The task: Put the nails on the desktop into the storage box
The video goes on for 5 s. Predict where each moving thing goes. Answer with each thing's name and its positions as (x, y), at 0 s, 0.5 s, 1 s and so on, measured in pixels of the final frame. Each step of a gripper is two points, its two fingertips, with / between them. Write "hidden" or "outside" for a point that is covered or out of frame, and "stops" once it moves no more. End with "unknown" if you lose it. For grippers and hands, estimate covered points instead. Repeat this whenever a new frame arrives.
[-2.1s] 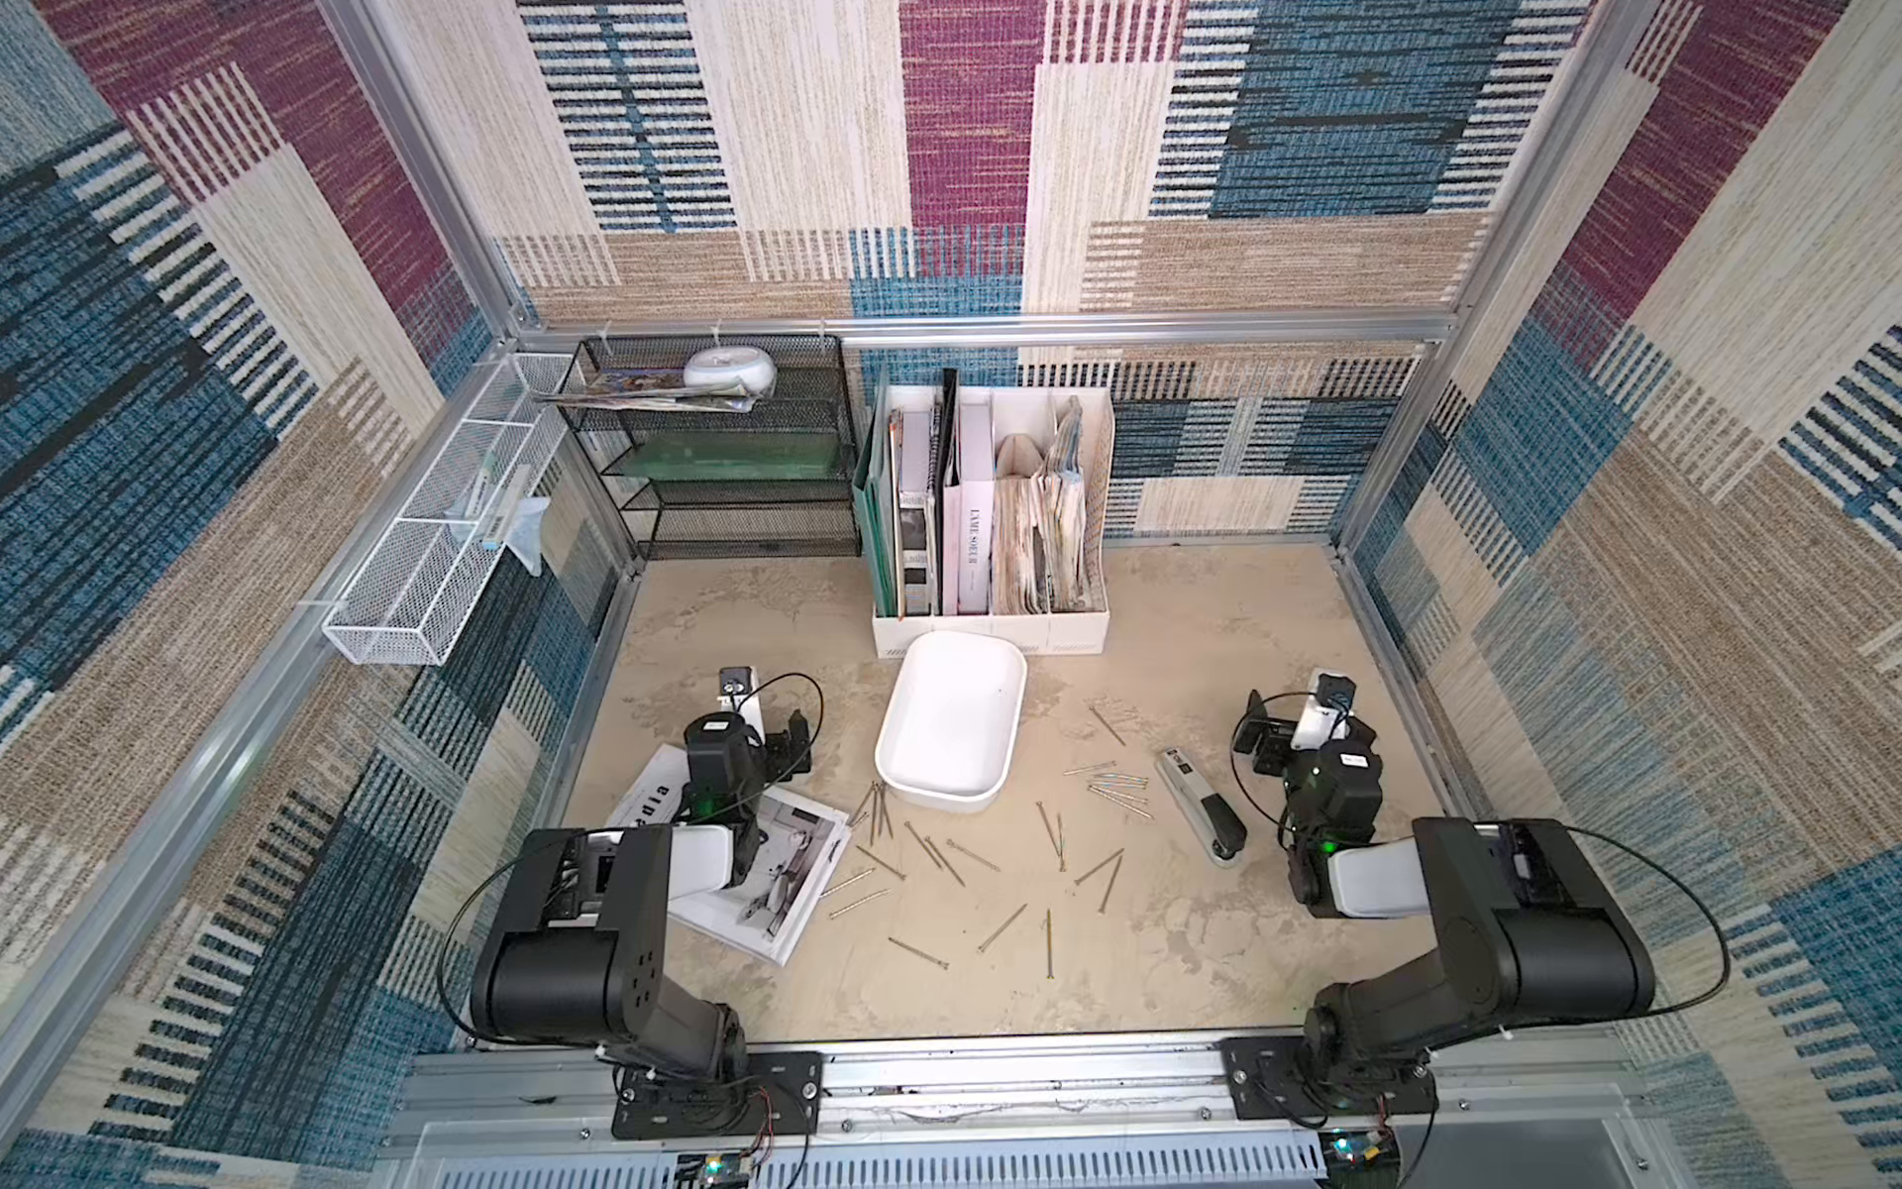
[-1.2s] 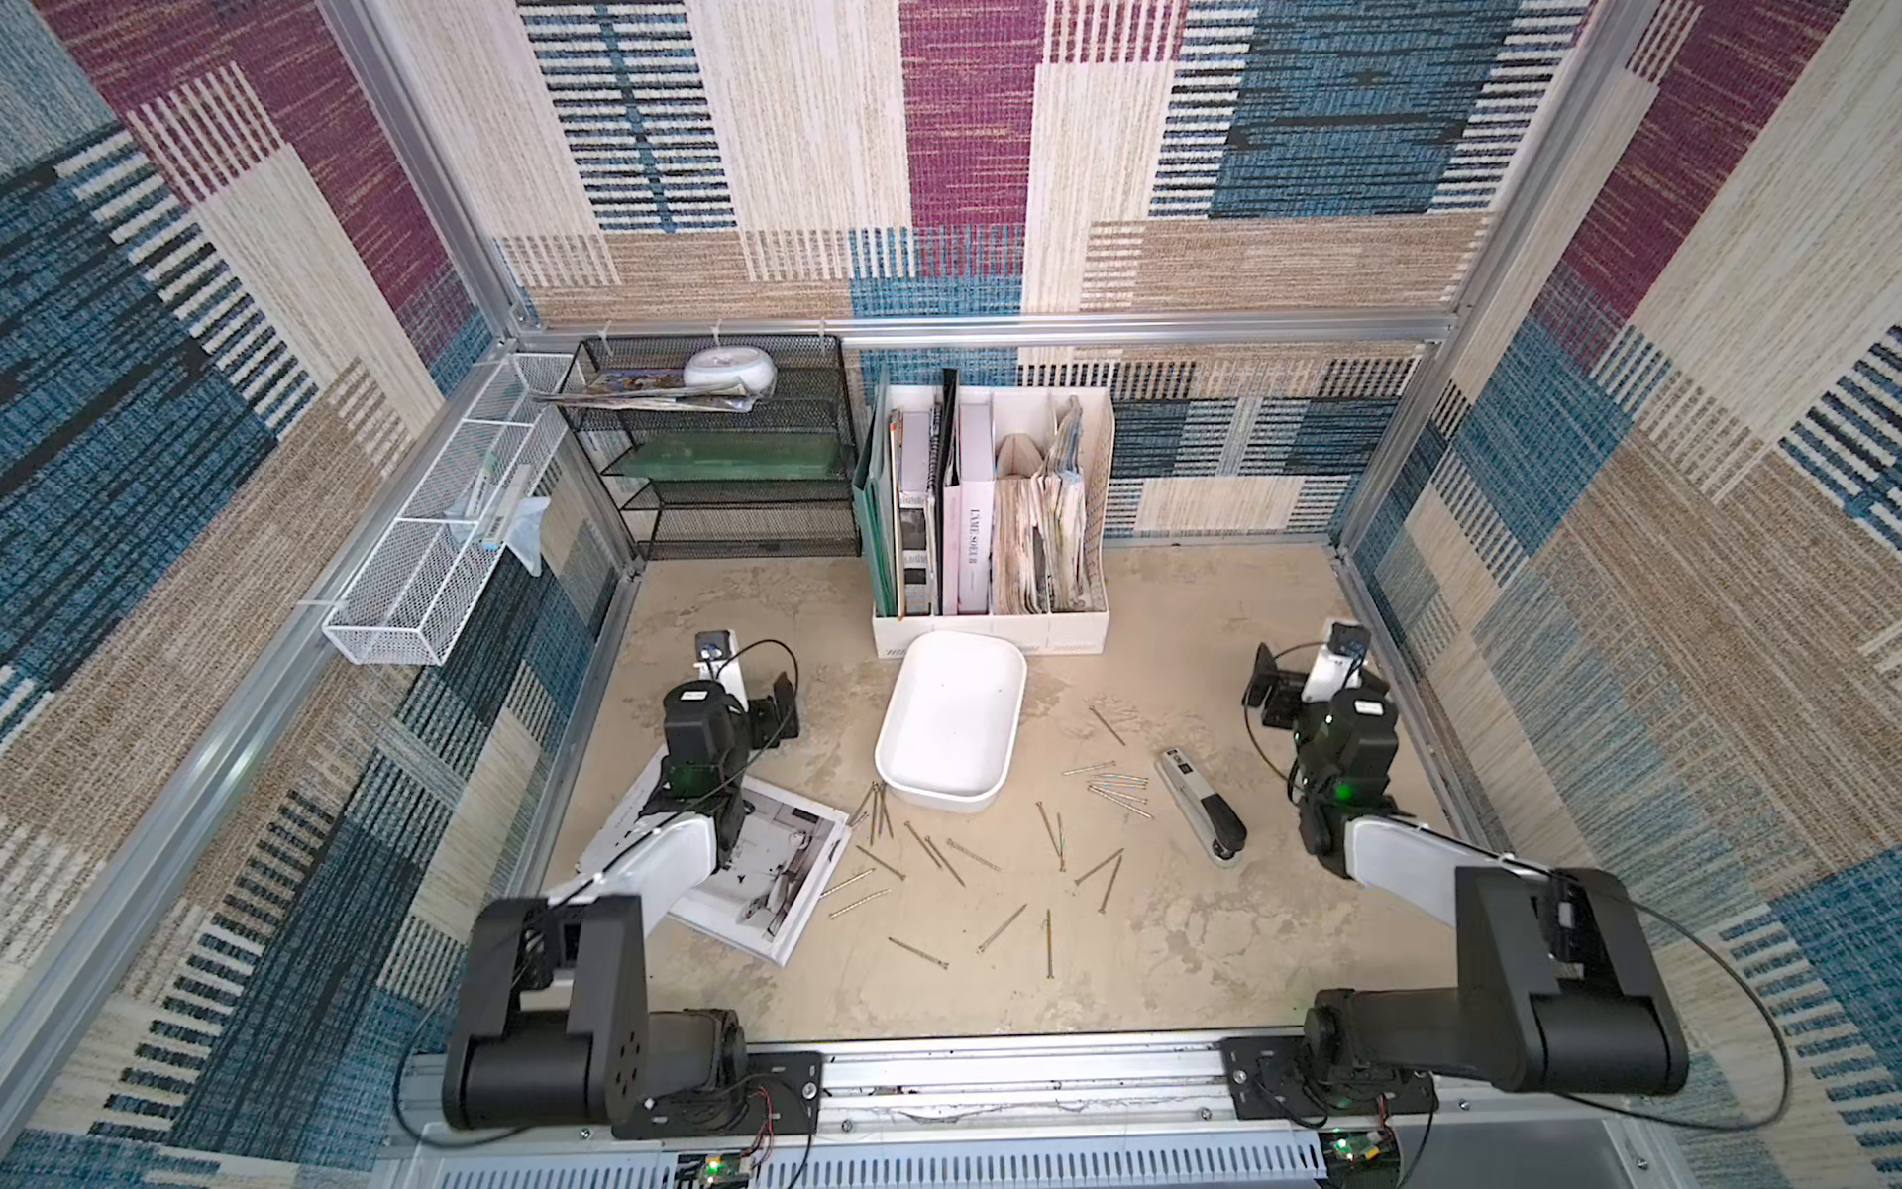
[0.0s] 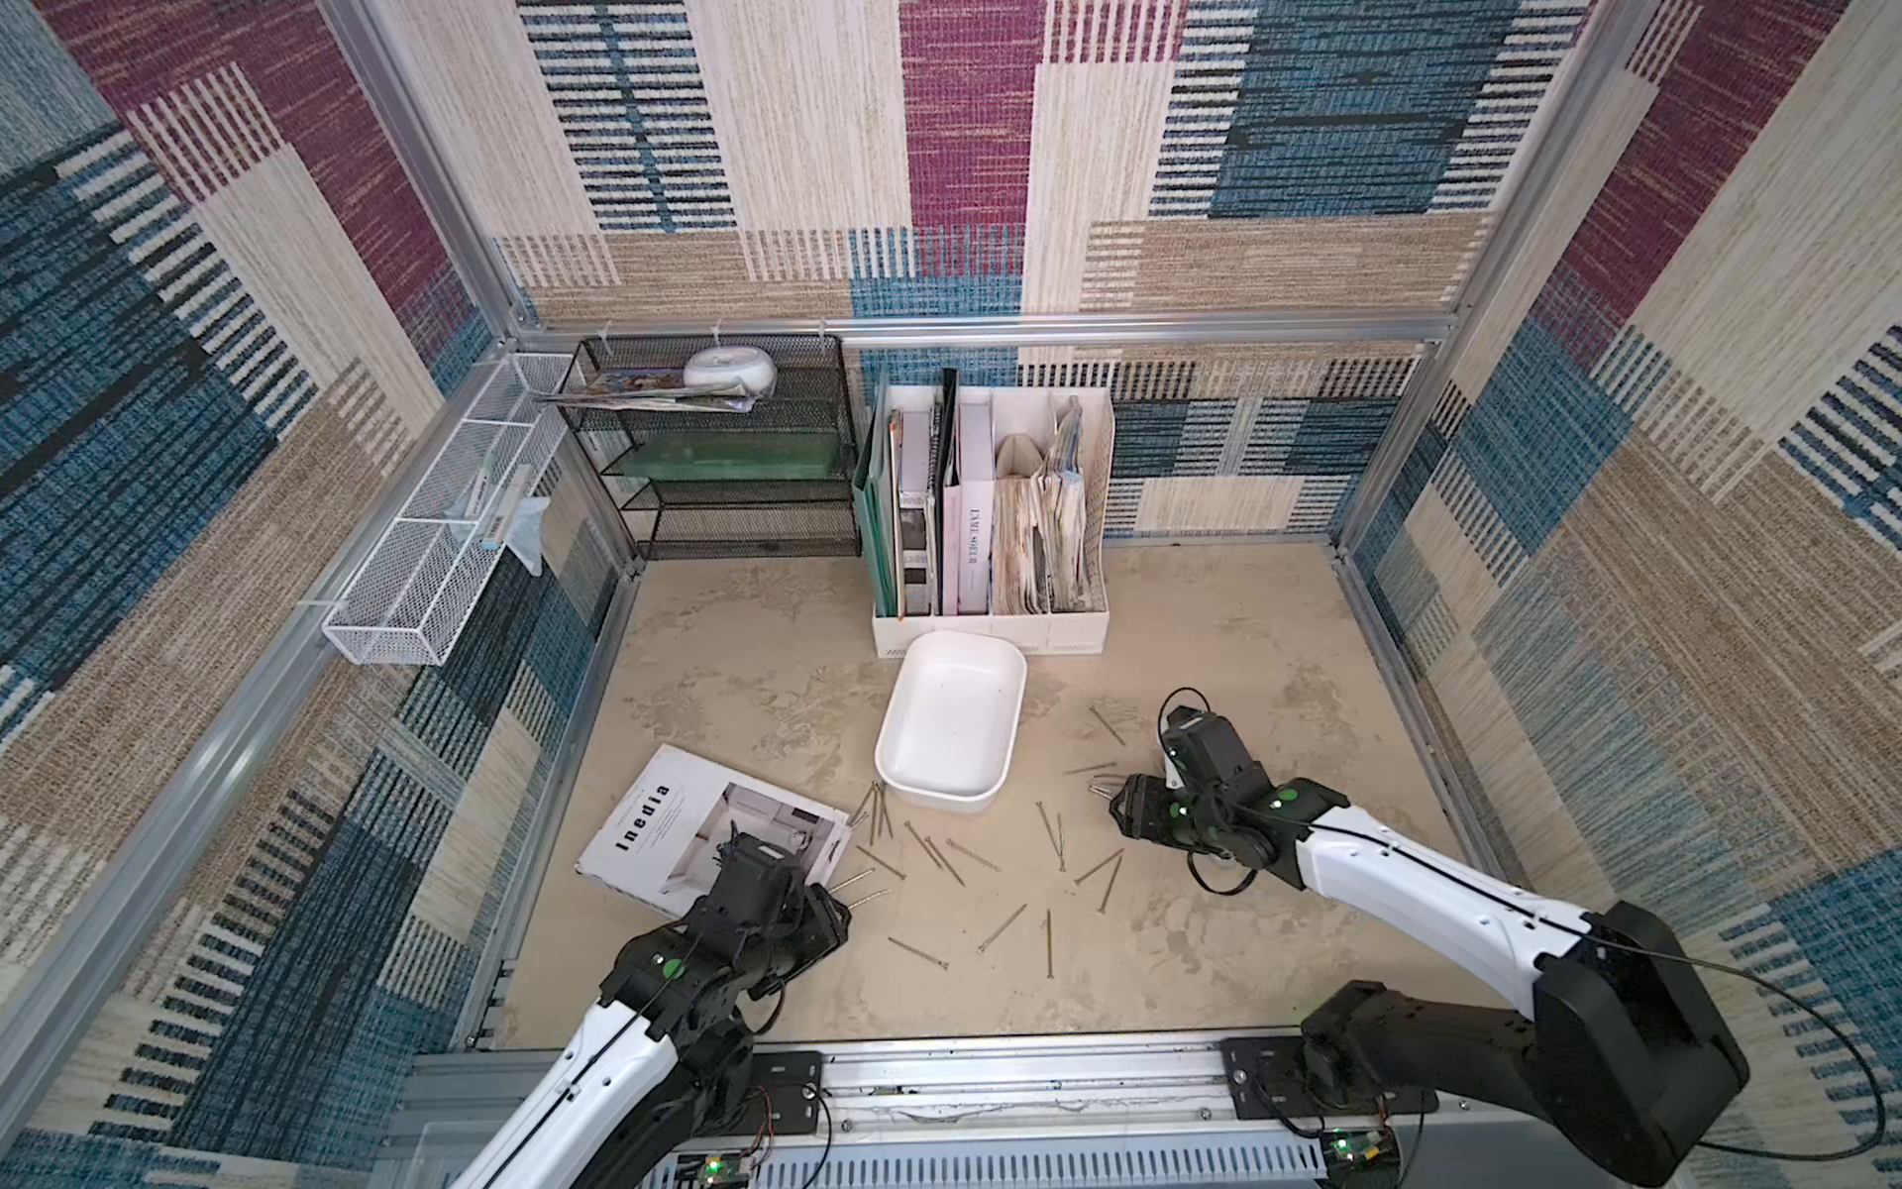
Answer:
white book: (716, 847) (689, 829) (663, 814) (639, 797) stops
grey and black stapler: hidden (1233, 800) (1290, 767) (1340, 797) (1340, 797) (1340, 797) (1340, 797) (1340, 797) (1340, 797) hidden hidden
left gripper: (817, 901)/(841, 916) (802, 877)/(823, 901) (782, 850)/(802, 871) (764, 803)/(785, 823) (844, 725)/(857, 754) (921, 667)/(921, 700) (922, 675)/(905, 700) (906, 705)/(876, 715) stops
right gripper: (1114, 800)/(1123, 826) (1147, 776)/(1144, 803) (1204, 725)/(1195, 749) (1254, 678)/(1245, 702) (1204, 676)/(1196, 702) (1150, 681)/(1147, 707) (1126, 692)/(1125, 719) (1109, 700)/(1113, 726) (1095, 707)/(1106, 729) stops

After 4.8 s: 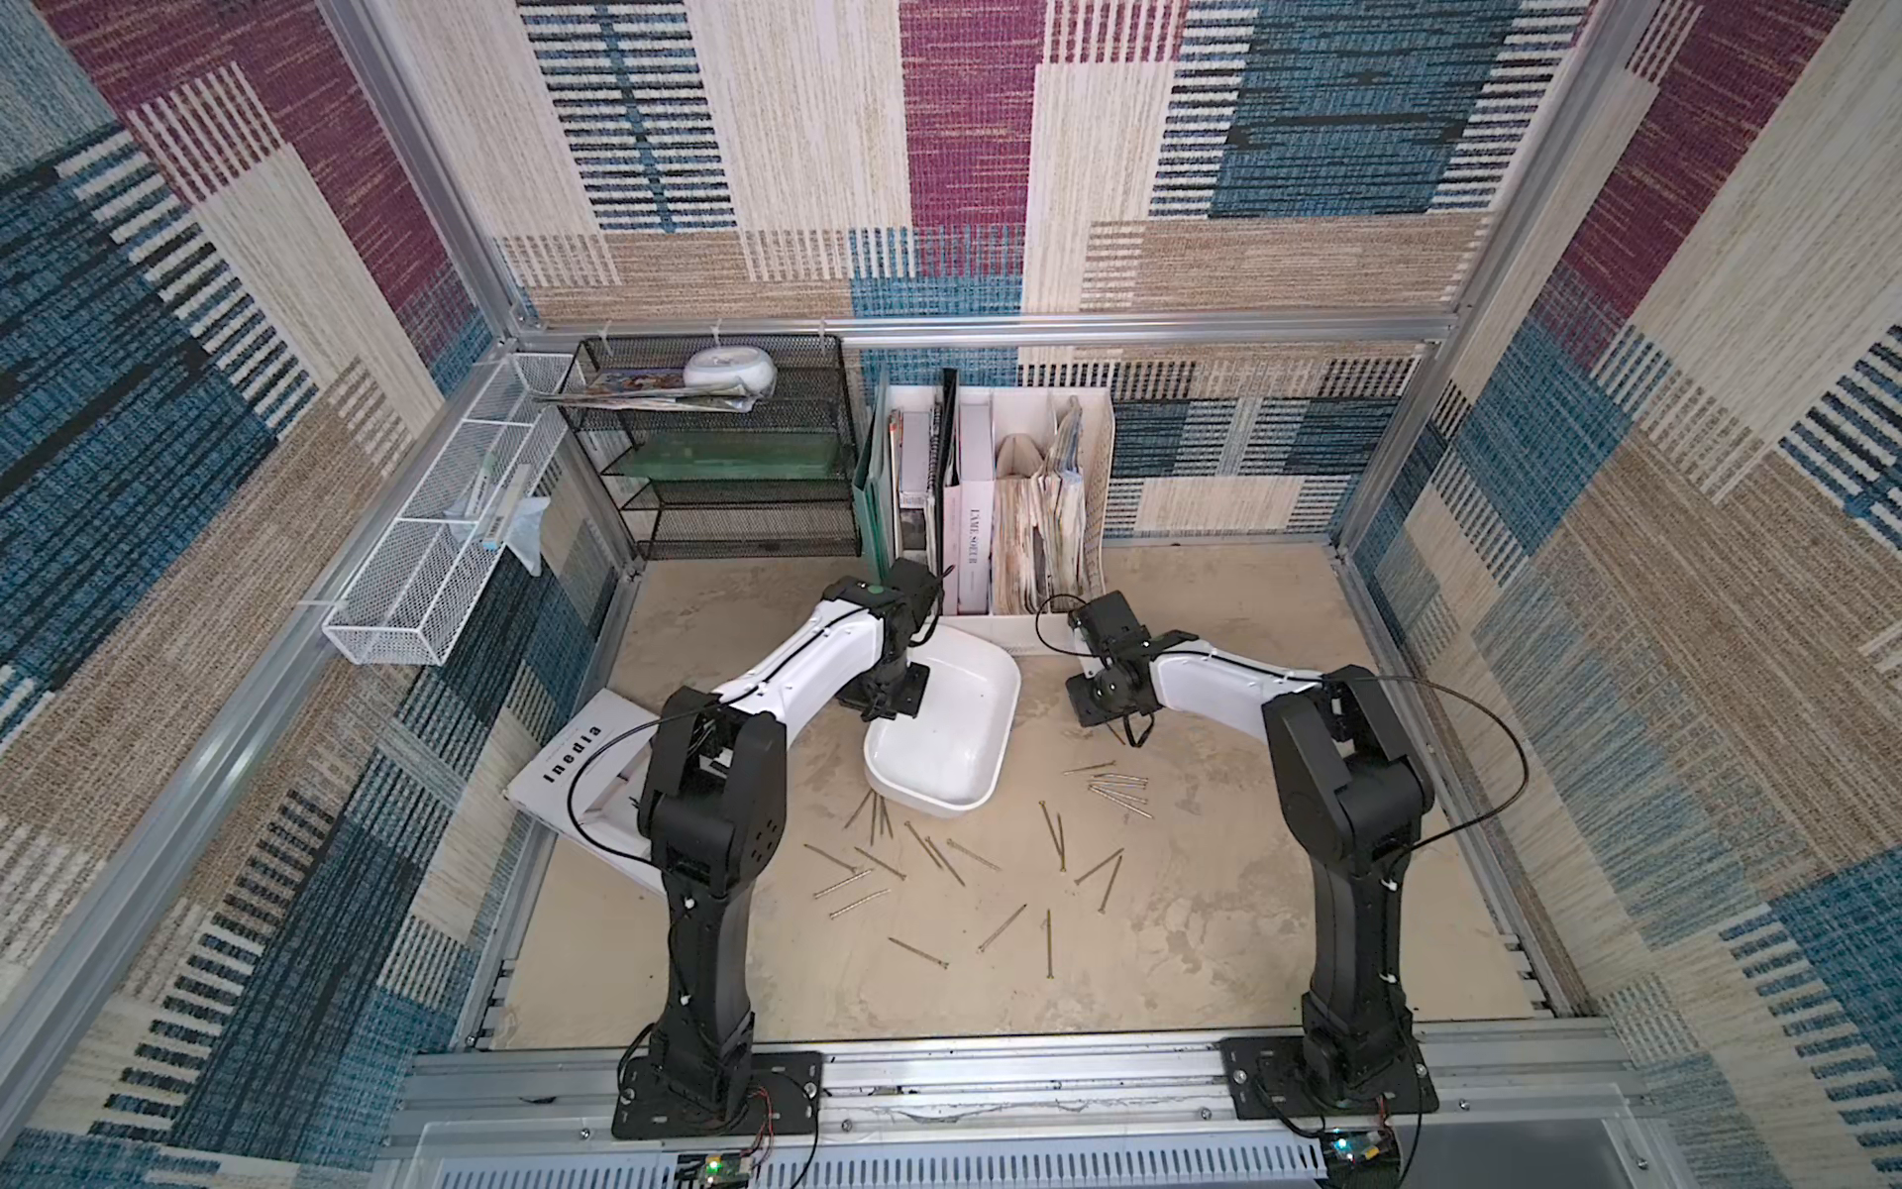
metal nail: (1106, 722) hidden hidden hidden hidden hidden (1042, 717) (964, 739) (961, 754) (990, 748) (993, 743)
right gripper: (1079, 707)/(1091, 725) (1088, 710)/(1100, 728) (1111, 726)/(1123, 744) (1136, 757)/(1148, 771) (1143, 756)/(1154, 768) (1107, 718)/(1116, 730) (1037, 705)/(1046, 717) (961, 726)/(970, 738) (951, 735)/(961, 748) (977, 720)/(991, 738) (1081, 737)/(1091, 755)

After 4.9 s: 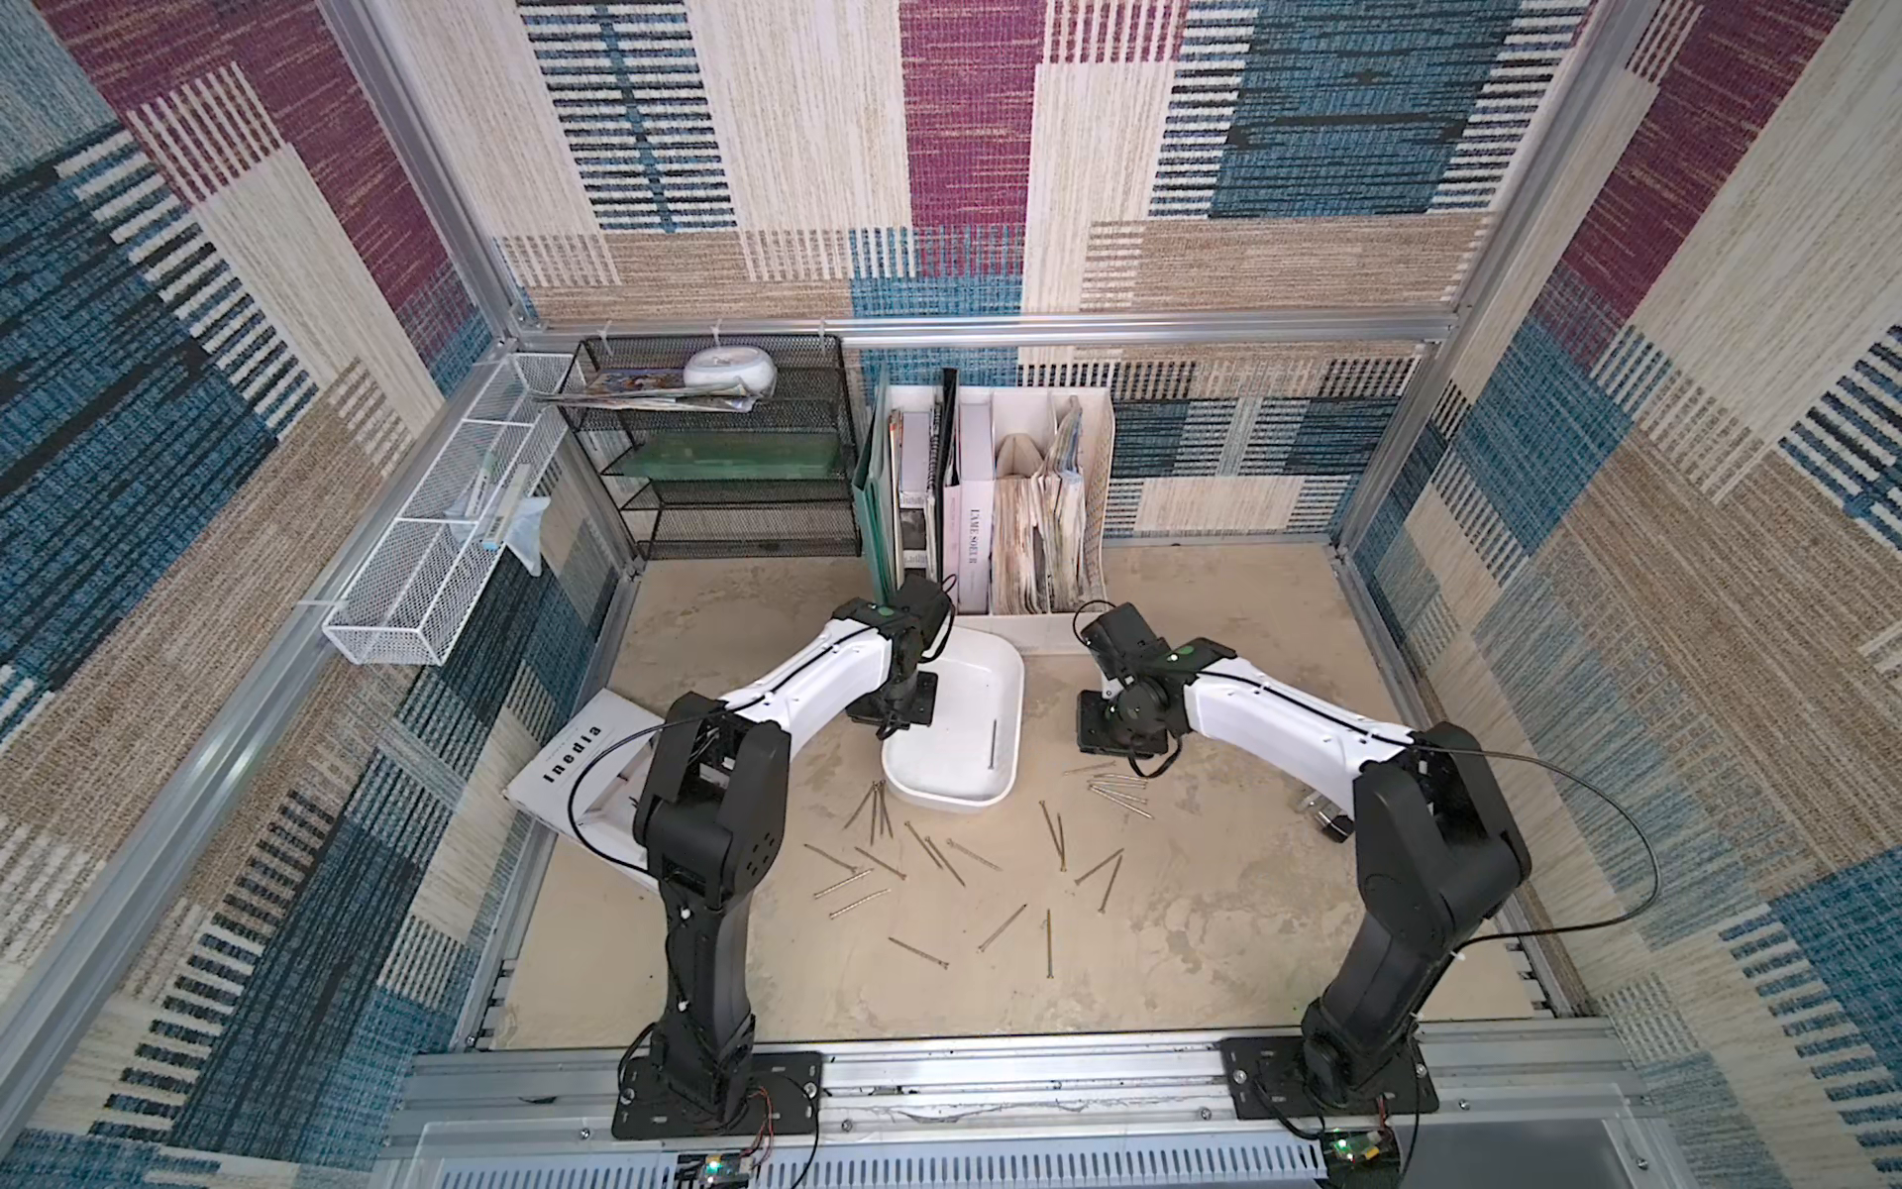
metal nail: (1094, 767) (1094, 767) hidden hidden hidden hidden (1049, 719) (1040, 716) (1034, 708) stops
right gripper: (1082, 734)/(1091, 752) (1077, 747)/(1091, 767) (1070, 758)/(1088, 779) (1063, 764)/(1082, 784) (1059, 754)/(1076, 771) (1055, 728)/(1068, 743) (1051, 703)/(1061, 716) (1044, 703)/(1053, 715) (1030, 699)/(1041, 713) (1028, 700)/(1040, 715) (1073, 722)/(1085, 739)

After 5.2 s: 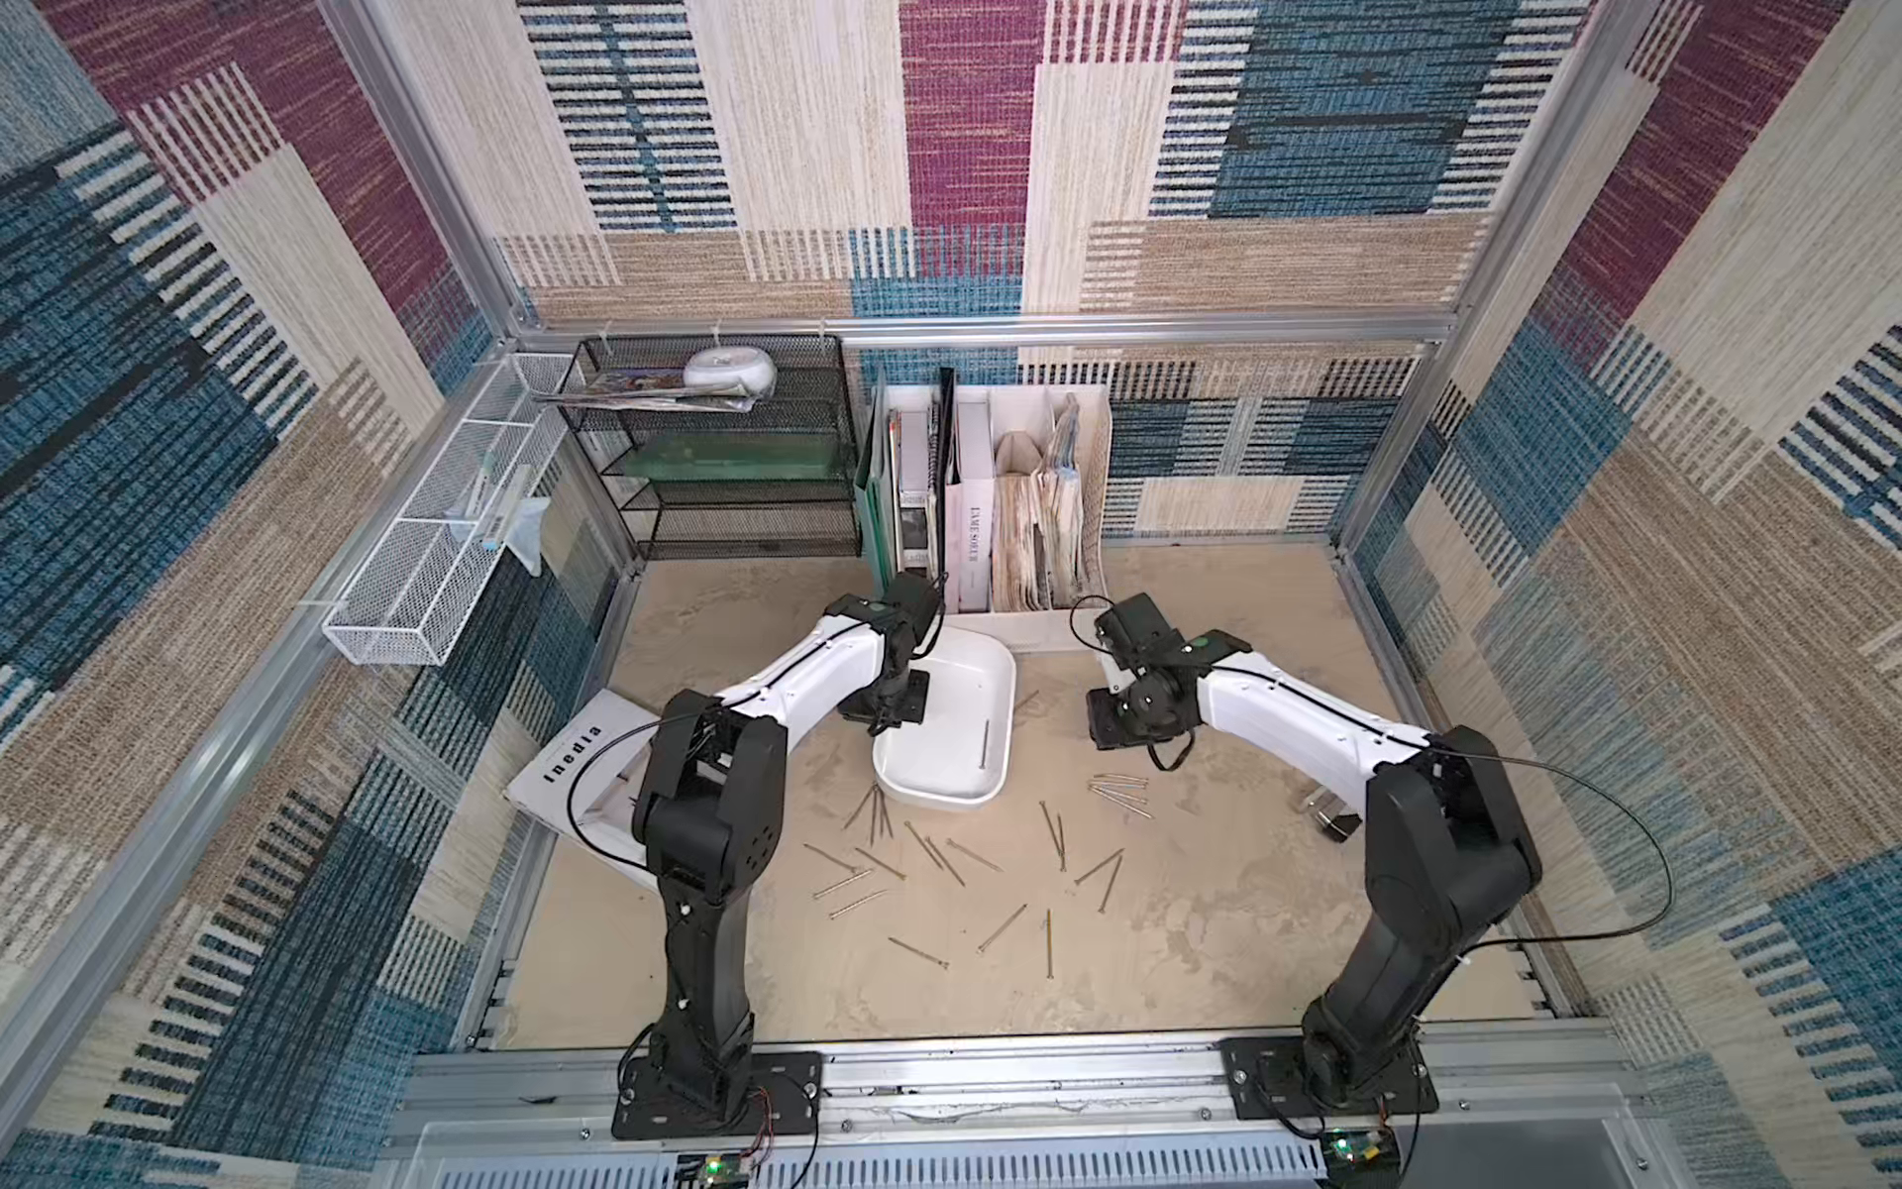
metal nail: (1114, 791) (1114, 791) hidden hidden hidden hidden hidden hidden (1129, 855) (1138, 874) (1126, 859)
metal nail: (1097, 868) (1097, 868) (1097, 868) (1097, 868) (1097, 868) (1098, 869) (1101, 872) (1104, 875) (1135, 886) (1211, 915) (1274, 890)
metal nail: (1112, 883) (1112, 883) (1112, 883) (1112, 883) (1112, 883) (1112, 883) (1113, 884) (1114, 885) (1137, 897) (1217, 926) (1269, 907)
right gripper: (1091, 731)/(1103, 749) (1112, 788)/(1123, 811) (1120, 817)/(1132, 835) (1111, 811)/(1123, 829) (1098, 825)/(1111, 842) (1095, 841)/(1110, 855) (1105, 841)/(1121, 853) (1114, 841)/(1132, 851) (1126, 845)/(1143, 853) (1135, 847)/(1150, 853) (1125, 827)/(1140, 834)

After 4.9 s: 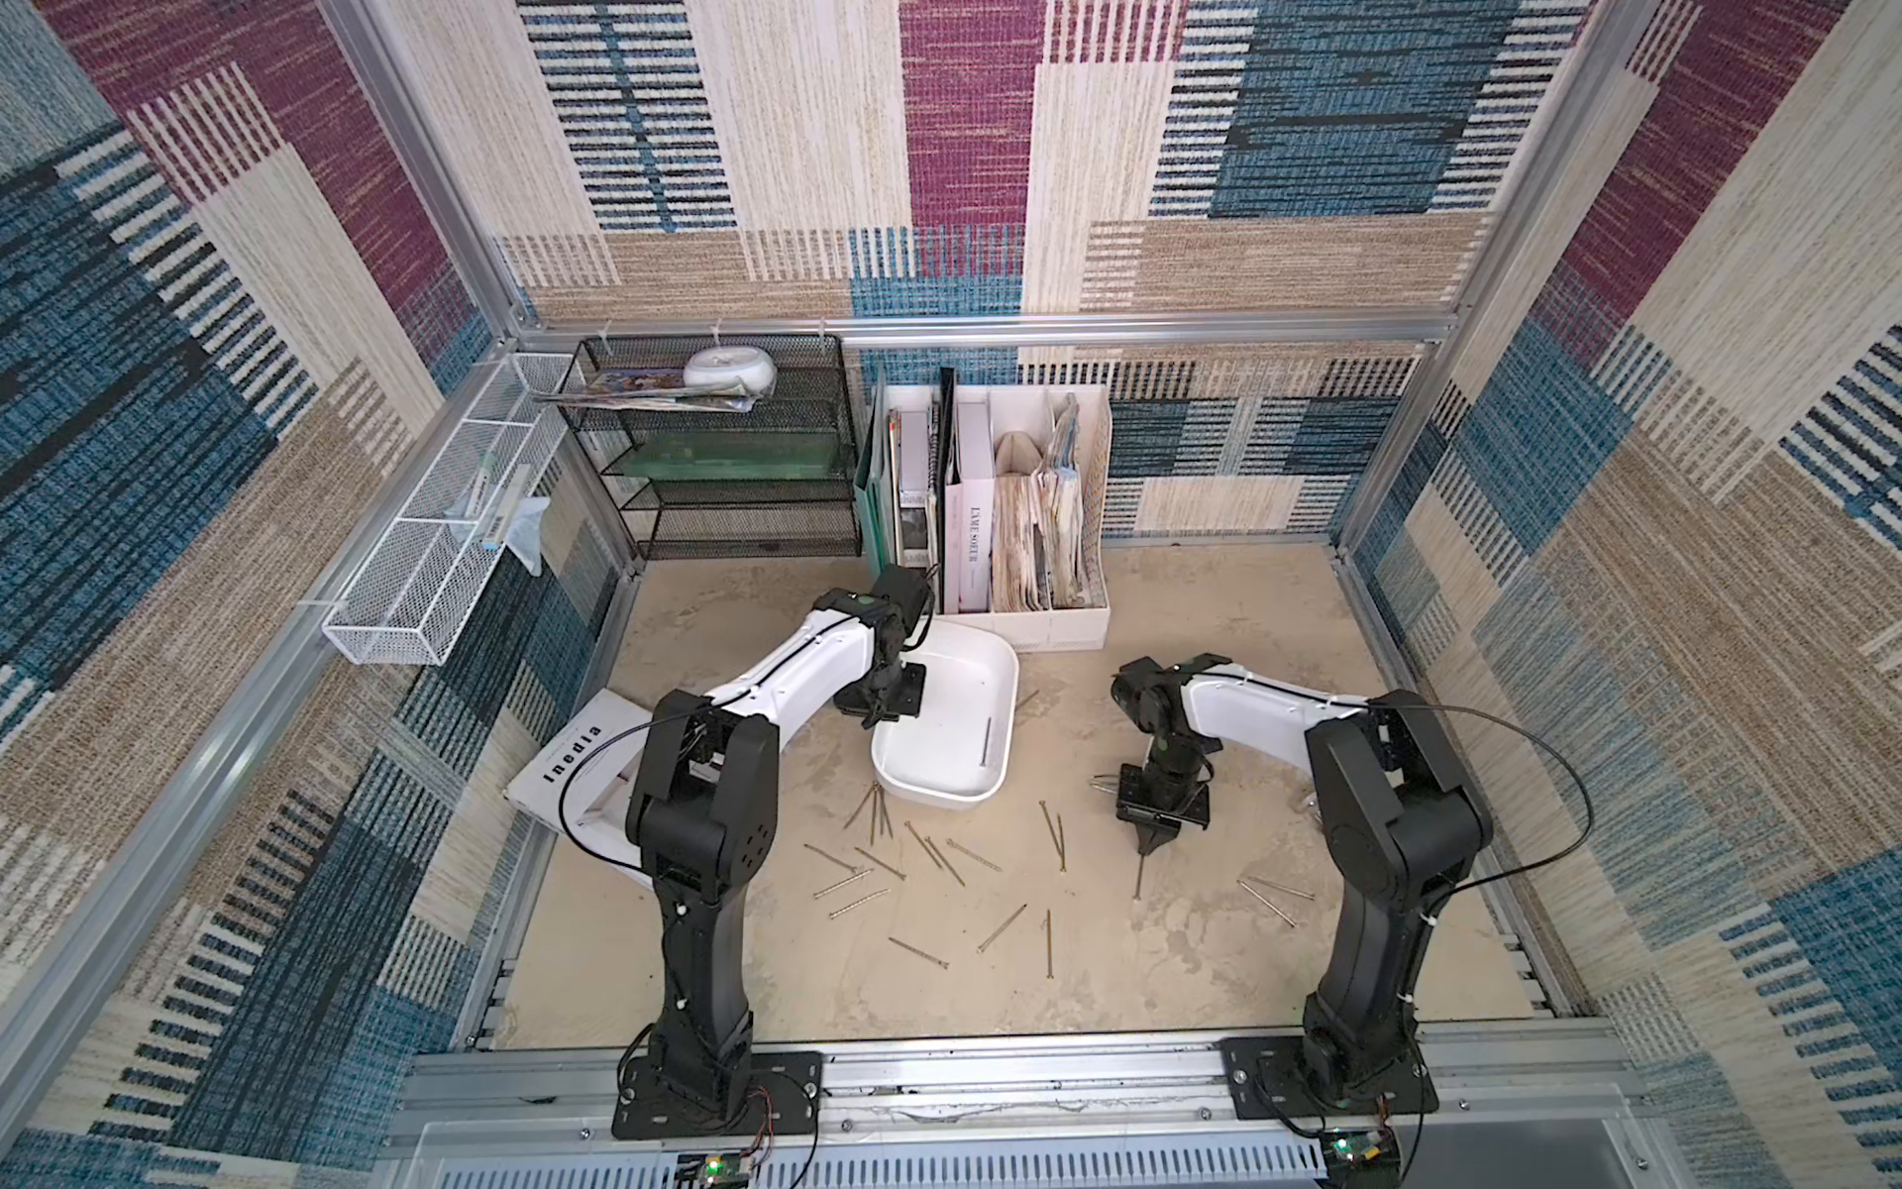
metal nail: (1138, 874) (1079, 797) (1041, 758) stops
right gripper: (1135, 847)/(1150, 853) (1082, 745)/(1099, 758) (1059, 717)/(1077, 728) (1129, 762)/(1150, 771) (1209, 810)/(1233, 822) (1230, 837)/(1256, 856) (1242, 855)/(1269, 879) (1242, 860)/(1268, 884) (1223, 861)/(1250, 888) (1211, 861)/(1237, 887) (1227, 871)/(1255, 895)

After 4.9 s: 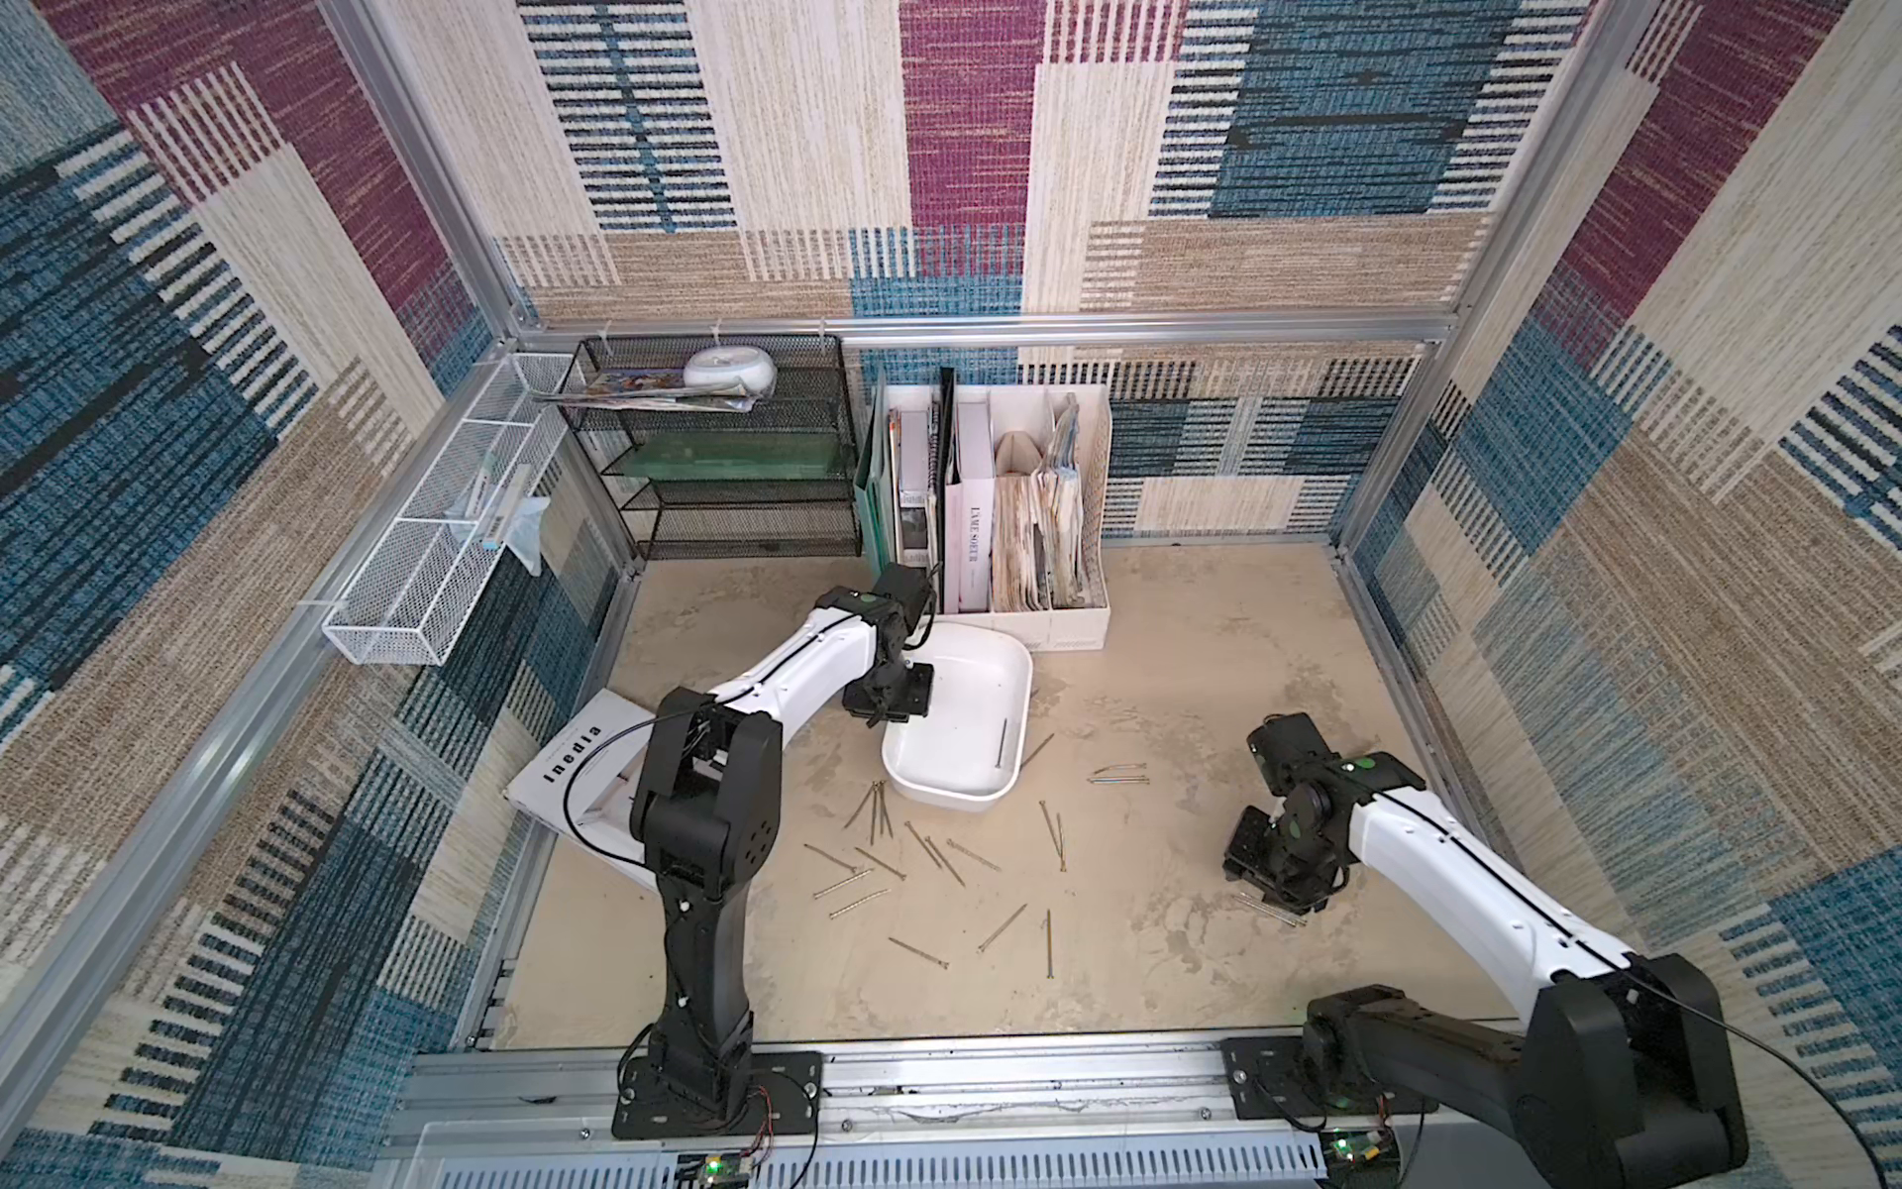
metal nail: hidden hidden (1272, 901) (1272, 901) (1266, 895) hidden hidden (1064, 675) stops
right gripper: (1227, 868)/(1254, 892) (1227, 885)/(1257, 907) (1246, 886)/(1271, 905) (1251, 883)/(1272, 901) (1249, 861)/(1267, 880) (1199, 775)/(1218, 797) (1038, 688)/(1053, 704) (1060, 697)/(1072, 714) (1084, 728)/(1098, 744) (1108, 764)/(1126, 779) (1107, 761)/(1126, 777)

